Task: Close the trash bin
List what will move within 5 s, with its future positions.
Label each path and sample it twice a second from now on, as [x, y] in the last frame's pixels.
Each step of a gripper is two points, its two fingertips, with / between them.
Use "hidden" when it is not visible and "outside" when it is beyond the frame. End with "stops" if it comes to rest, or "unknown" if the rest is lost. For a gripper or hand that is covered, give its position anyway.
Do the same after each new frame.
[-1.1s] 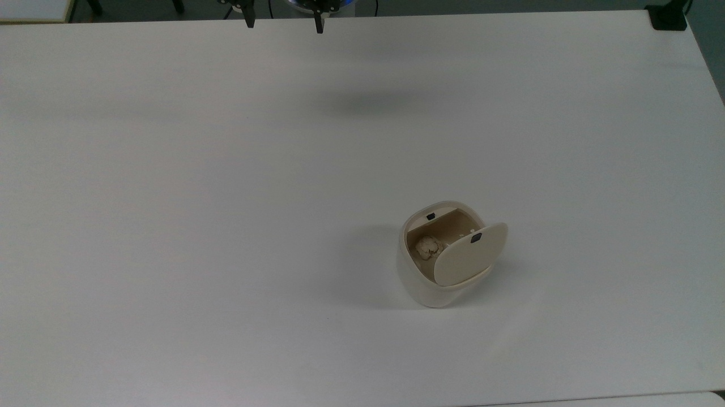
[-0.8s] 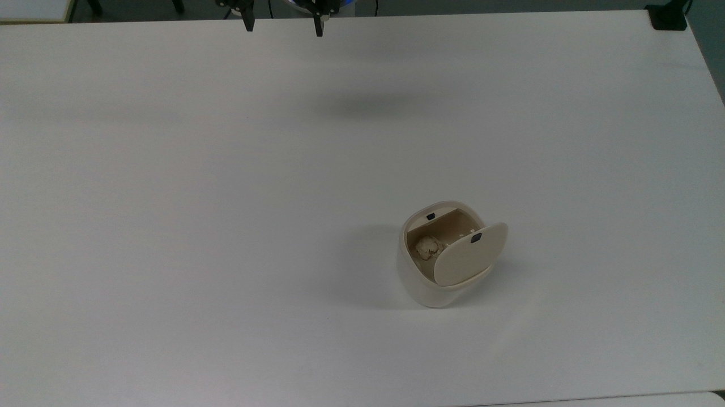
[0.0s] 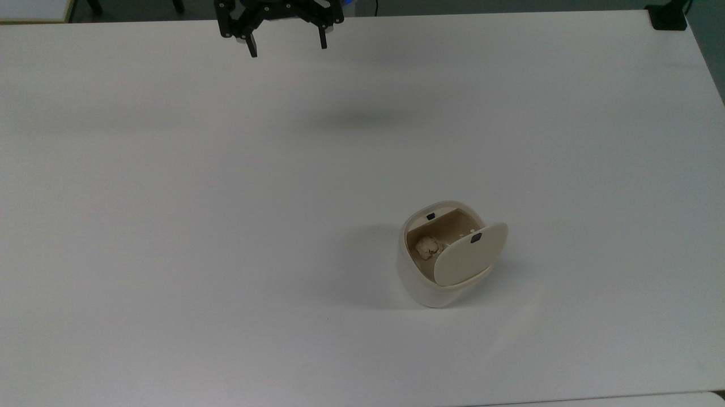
beige trash bin lid: [469, 257] [469, 257] [469, 257] [469, 257] [469, 256] [464, 248] [452, 244] stops
gripper: [258, 53]/[321, 46] [303, 73]/[329, 65] [389, 151]/[390, 151] [468, 219]/[468, 219] [492, 248]/[492, 248] [469, 239]/[469, 239] [450, 234]/[450, 234] [445, 234]/[446, 234] [446, 234]/[446, 234] [416, 198]/[420, 197] [321, 81]/[362, 73]

